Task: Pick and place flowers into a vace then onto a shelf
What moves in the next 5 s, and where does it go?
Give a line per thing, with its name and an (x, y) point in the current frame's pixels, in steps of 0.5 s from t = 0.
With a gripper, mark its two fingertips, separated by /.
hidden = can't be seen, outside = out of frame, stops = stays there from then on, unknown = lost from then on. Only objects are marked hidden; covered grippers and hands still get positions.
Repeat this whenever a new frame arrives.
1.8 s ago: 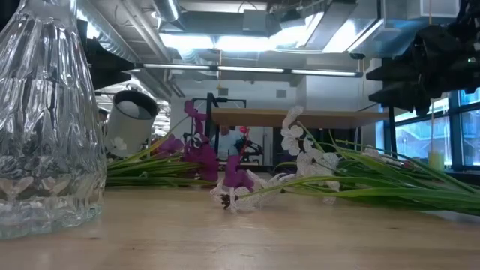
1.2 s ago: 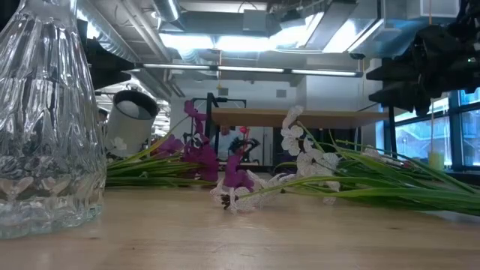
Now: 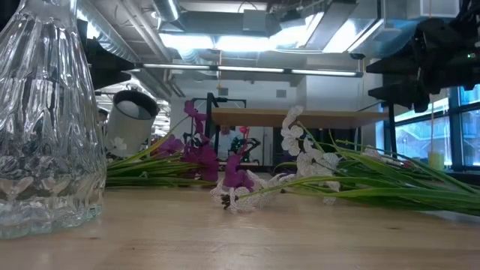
robot's right gripper: (369, 76)/(371, 98) (368, 69)/(371, 94) (369, 64)/(371, 96) (369, 64)/(371, 97) (370, 55)/(374, 88) (347, 27)/(361, 58) (355, 95)/(394, 116) (370, 179)/(418, 183) (382, 212)/(419, 210) (388, 215)/(413, 213) (395, 216)/(409, 214)

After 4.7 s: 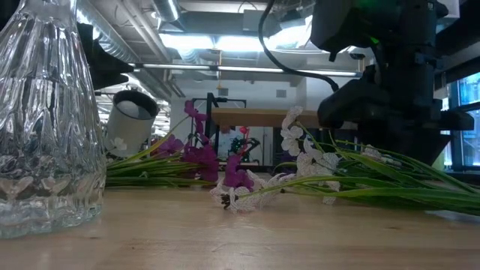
dark purple flower bunch: (367, 170) (367, 170) (351, 70) (341, 11) hidden hidden hidden hidden hidden hidden hidden
robot's right gripper: (391, 215)/(411, 214) (398, 216)/(407, 215) (355, 159)/(356, 159) outside outside outside outside outside outside outside outside

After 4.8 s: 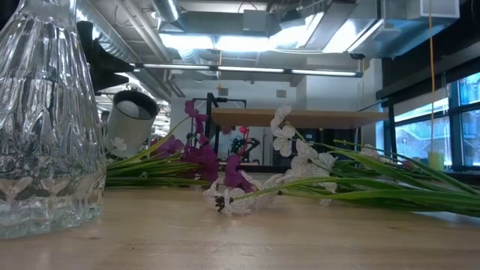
dark purple flower bunch: hidden hidden hidden (470, 12) (467, 11) (465, 11) (460, 9) stops

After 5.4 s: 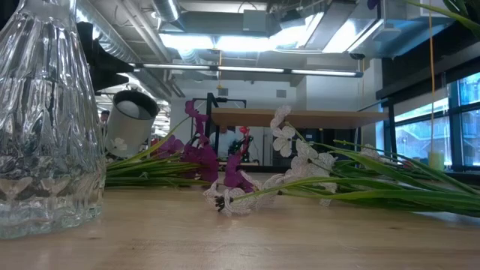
dark purple flower bunch: (459, 9) (459, 9) (459, 9) (459, 9) (459, 9) (459, 9) (459, 9) (459, 9) (458, 11) (457, 15) (463, 18)
white flower bunch: (360, 181) (360, 181) (360, 181) (359, 182) (359, 182) (359, 182) (359, 182) (359, 182) (356, 168) (351, 144) (330, 3)

